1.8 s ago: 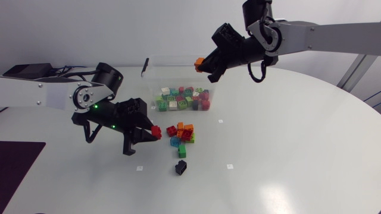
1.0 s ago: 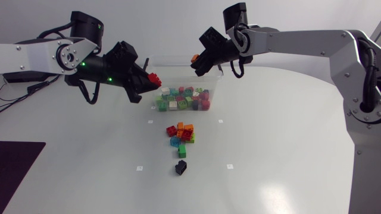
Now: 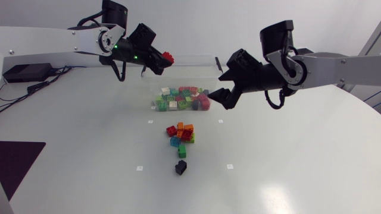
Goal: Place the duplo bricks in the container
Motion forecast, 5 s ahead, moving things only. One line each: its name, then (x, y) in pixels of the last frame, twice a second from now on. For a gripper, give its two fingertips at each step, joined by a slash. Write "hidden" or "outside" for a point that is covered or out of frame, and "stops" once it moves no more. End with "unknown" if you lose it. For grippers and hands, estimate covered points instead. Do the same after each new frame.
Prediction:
red duplo brick: (168, 58) (175, 87) (178, 93) stops
dark red duplo brick: (186, 135) (186, 135) (186, 135) (186, 135) (187, 135) (189, 133) (197, 124) (205, 115) (208, 108) (212, 85) (206, 73)
robot's left gripper: (168, 62)/(172, 66) (166, 58)/(175, 67) (163, 55)/(176, 67) (148, 37)/(162, 52) (133, 52)/(146, 71) (137, 86)/(144, 112) (156, 116)/(158, 143) (166, 138)/(164, 162) (174, 136)/(172, 158) (178, 143)/(175, 159) (176, 151)/(175, 158)
robot's right gripper: (207, 99)/(219, 82) (196, 131)/(205, 112) (192, 143)/(198, 124) (189, 145)/(194, 128) (186, 145)/(190, 133) (187, 144)/(189, 137) (197, 133)/(199, 126) (204, 123)/(207, 116) (207, 119)/(210, 111) (211, 96)/(215, 89) (204, 82)/(207, 77)

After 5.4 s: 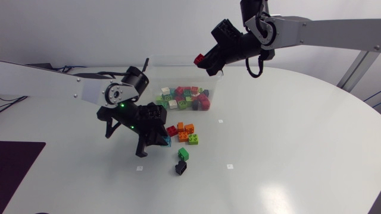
dark red duplo brick: (199, 60) (196, 62) (195, 90) (195, 95) stops
translucent blue duplo brick: (166, 141) (159, 127) (159, 88) (160, 84) (160, 90) (161, 95) (161, 96) stops
robot's left gripper: (168, 141)/(167, 148) (161, 127)/(160, 134) (159, 90)/(161, 97) (163, 63)/(166, 68) (168, 53)/(171, 58) (166, 54)/(176, 65) (160, 52)/(172, 67) (154, 58)/(162, 78) (150, 90)/(152, 113) (148, 112)/(148, 135) (156, 127)/(156, 148)
robot's right gripper: (197, 68)/(202, 63) (194, 68)/(198, 64) (191, 71)/(202, 61) (197, 72)/(210, 59) (204, 100)/(216, 84) (204, 122)/(212, 104) (201, 145)/(205, 126) (200, 152)/(201, 133) (198, 151)/(198, 134) (195, 150)/(194, 137) (193, 150)/(192, 144)

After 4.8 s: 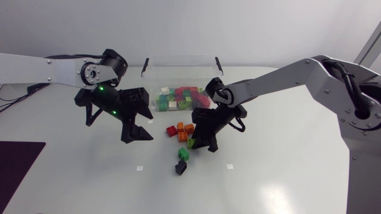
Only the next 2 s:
lime green duplo brick: (192, 143) (201, 135) (210, 128) (217, 117) (220, 96)
robot's left gripper: (153, 121)/(152, 143) (158, 125)/(161, 146) (163, 131)/(169, 150) (162, 127)/(169, 143) (167, 125)/(174, 140)
robot's right gripper: (193, 151)/(192, 143) (199, 151)/(198, 144) (210, 140)/(210, 133) (217, 126)/(217, 118) (218, 104)/(220, 96)

